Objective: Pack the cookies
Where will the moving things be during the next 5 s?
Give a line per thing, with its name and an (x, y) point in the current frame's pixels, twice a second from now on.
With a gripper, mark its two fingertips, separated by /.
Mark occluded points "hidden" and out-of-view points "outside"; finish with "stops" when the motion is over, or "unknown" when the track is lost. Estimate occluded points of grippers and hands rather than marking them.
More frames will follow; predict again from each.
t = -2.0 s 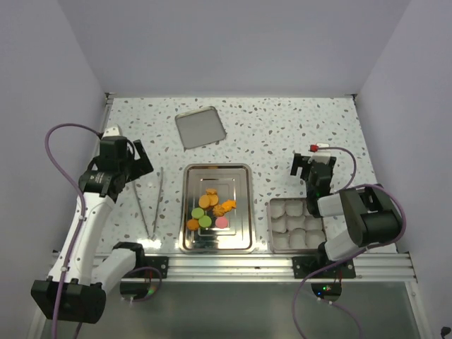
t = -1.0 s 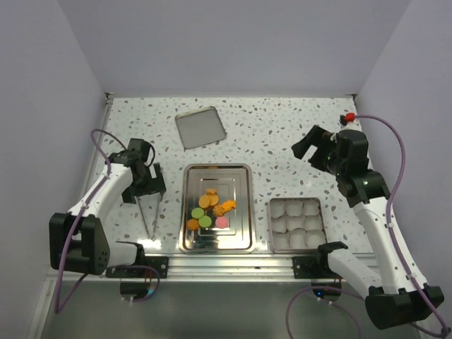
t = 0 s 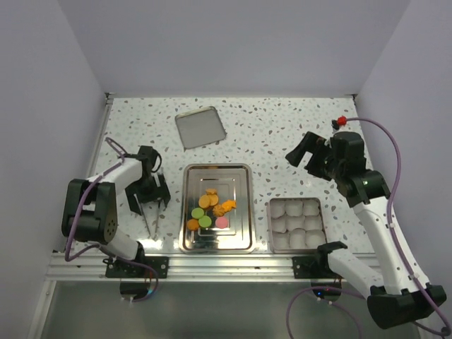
metal tongs: (149, 202) (155, 194) (155, 171) (152, 161) (150, 152) (152, 150) (176, 180) (188, 196) (193, 199) (196, 198) (198, 199)
robot's left gripper: (141, 214)/(165, 206) (151, 202)/(163, 199) (147, 178)/(165, 173) (149, 177)/(162, 175) (147, 161)/(157, 159) (148, 155)/(160, 153) (174, 184)/(185, 184) (181, 204)/(194, 205) (182, 203)/(196, 205) (187, 203)/(200, 204) (191, 204)/(200, 206)
robot's right gripper: (287, 156)/(310, 165) (286, 156)/(308, 165) (286, 153)/(308, 162) (286, 153)/(308, 162) (288, 146)/(310, 156) (283, 145)/(304, 154) (291, 150)/(315, 160) (297, 156)/(321, 165) (294, 159)/(319, 167) (293, 160)/(317, 168) (291, 161)/(315, 169)

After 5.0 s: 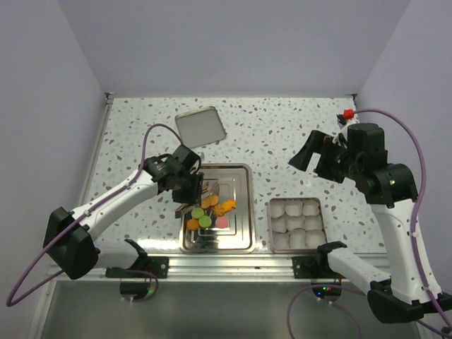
metal tongs: (198, 199) (215, 181) (256, 206) (261, 205) (256, 203) (218, 193) (209, 207) (212, 211) (220, 209) (239, 202) (259, 195)
orange swirl cookie: (210, 189) (229, 172) (274, 199) (279, 203) (278, 213) stops
orange fish-shaped cookie: (228, 206) (228, 206) (228, 206) (228, 206) (228, 206) (228, 206) (228, 206) (229, 205) (237, 202) (258, 195) (280, 187)
robot's left gripper: (191, 204)/(200, 205) (209, 188)/(218, 190) (249, 209)/(257, 214) (253, 206)/(264, 213) (244, 202)/(257, 210) (202, 198)/(217, 204) (200, 209)/(213, 215) (204, 210)/(216, 218) (209, 212)/(216, 217) (215, 196)/(223, 201) (245, 190)/(252, 195)
robot's right gripper: (291, 161)/(315, 169) (294, 155)/(318, 163) (297, 151)/(322, 159) (299, 156)/(324, 164) (299, 157)/(324, 165) (297, 160)/(321, 169) (295, 161)/(319, 170) (294, 163)/(317, 173) (293, 161)/(317, 171) (293, 161)/(317, 171) (295, 156)/(319, 165)

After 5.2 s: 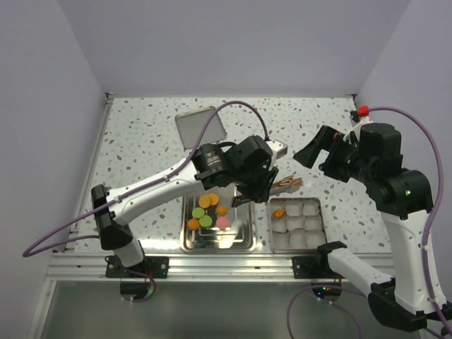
metal tongs: (268, 191) (276, 204) (277, 209) (278, 204) (269, 197) (213, 190) (199, 203) (194, 205) (196, 207) (195, 212) (204, 199)
orange fish-shaped cookie: (291, 184) (295, 199) (295, 205) stops
round golden cookie: (204, 202) (204, 202) (204, 202) (204, 202) (204, 202) (204, 202) (204, 202) (204, 202) (205, 202) (206, 201) (215, 189)
robot's left gripper: (260, 194)/(267, 199) (270, 207)/(277, 211) (269, 210)/(276, 215) (267, 210)/(278, 217) (260, 196)/(273, 203) (199, 197)/(215, 202) (172, 209)/(192, 213) (181, 205)/(200, 208) (181, 210)/(198, 213) (186, 216)/(196, 218) (192, 199)/(202, 201)
robot's right gripper: (296, 155)/(320, 165) (297, 159)/(321, 168) (297, 161)/(322, 170) (297, 162)/(322, 170) (297, 162)/(322, 170) (297, 163)/(322, 171) (296, 163)/(321, 172) stops

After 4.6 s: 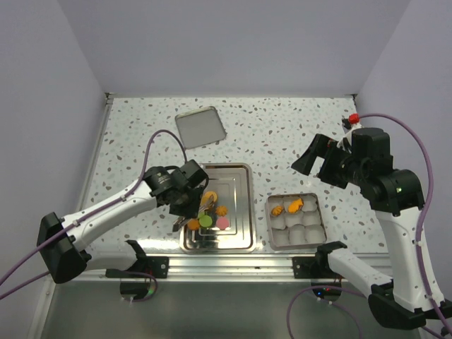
metal tongs: (195, 212) (208, 194) (270, 191) (293, 194) (296, 199) (296, 200) (280, 188) (223, 190) (201, 200) (200, 205) (212, 202)
round golden cookie: (206, 201) (219, 184) (283, 183) (309, 188) (311, 195) (311, 202) stops
round golden cookie: (210, 197) (210, 197) (210, 197) (210, 197) (210, 197) (210, 197) (210, 197) (210, 197) (210, 197) (210, 197) (224, 193)
robot's left gripper: (186, 215)/(196, 217) (198, 198)/(208, 199) (265, 193)/(275, 197) (286, 197)/(295, 201) (287, 201)/(296, 206) (285, 201)/(296, 207) (273, 191)/(285, 197) (207, 193)/(221, 197) (185, 204)/(202, 208) (186, 207)/(203, 212) (191, 209)/(201, 212)
robot's right gripper: (294, 165)/(318, 174) (295, 163)/(319, 172) (305, 150)/(330, 159) (308, 157)/(333, 166) (309, 155)/(335, 164) (308, 159)/(334, 167) (309, 156)/(335, 164) (304, 154)/(329, 162) (301, 156)/(326, 165) stops

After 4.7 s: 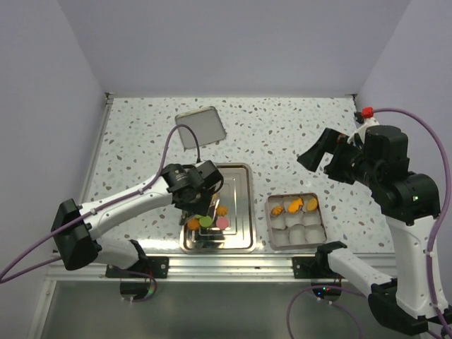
metal tongs: (201, 206) (221, 200) (241, 203) (260, 225) (263, 226) (263, 222) (244, 207) (214, 211) (208, 217) (210, 216) (223, 208)
round golden cookie: (210, 197) (234, 190) (257, 194) (280, 220) (281, 220) (278, 219) stops
robot's left gripper: (188, 209)/(202, 213) (194, 205)/(205, 208) (235, 207)/(245, 214) (252, 224)/(260, 233) (254, 225)/(263, 233) (251, 219)/(263, 230) (237, 199)/(251, 209) (196, 215)/(210, 224) (197, 218)/(211, 226) (200, 219)/(209, 224) (213, 204)/(222, 209)

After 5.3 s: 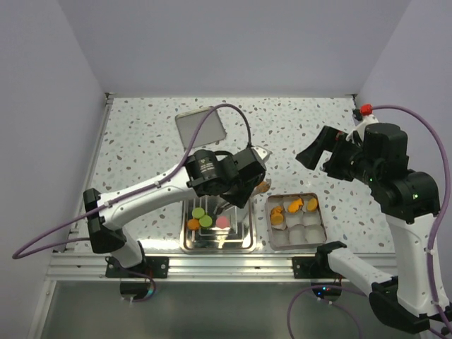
metal tongs: (244, 197) (277, 222) (282, 222) (280, 222) (278, 220) (250, 209) (208, 225) (208, 230) (208, 233) (230, 218) (267, 214)
orange flower-shaped cookie: (263, 187) (297, 215) (301, 217) (297, 219) (297, 238) stops
round pink cookie: (222, 222) (222, 222) (222, 222) (222, 222) (222, 222) (222, 222) (222, 222) (222, 222) (222, 222) (246, 209) (285, 205)
robot's left gripper: (236, 196)/(245, 202) (269, 220)/(277, 227) (274, 222)/(282, 229) (270, 223)/(280, 231) (268, 220)/(279, 229) (236, 205)/(249, 213) (196, 225)/(209, 233) (197, 229)/(210, 236) (199, 232)/(209, 238) (218, 219)/(227, 224) (261, 214)/(270, 220)

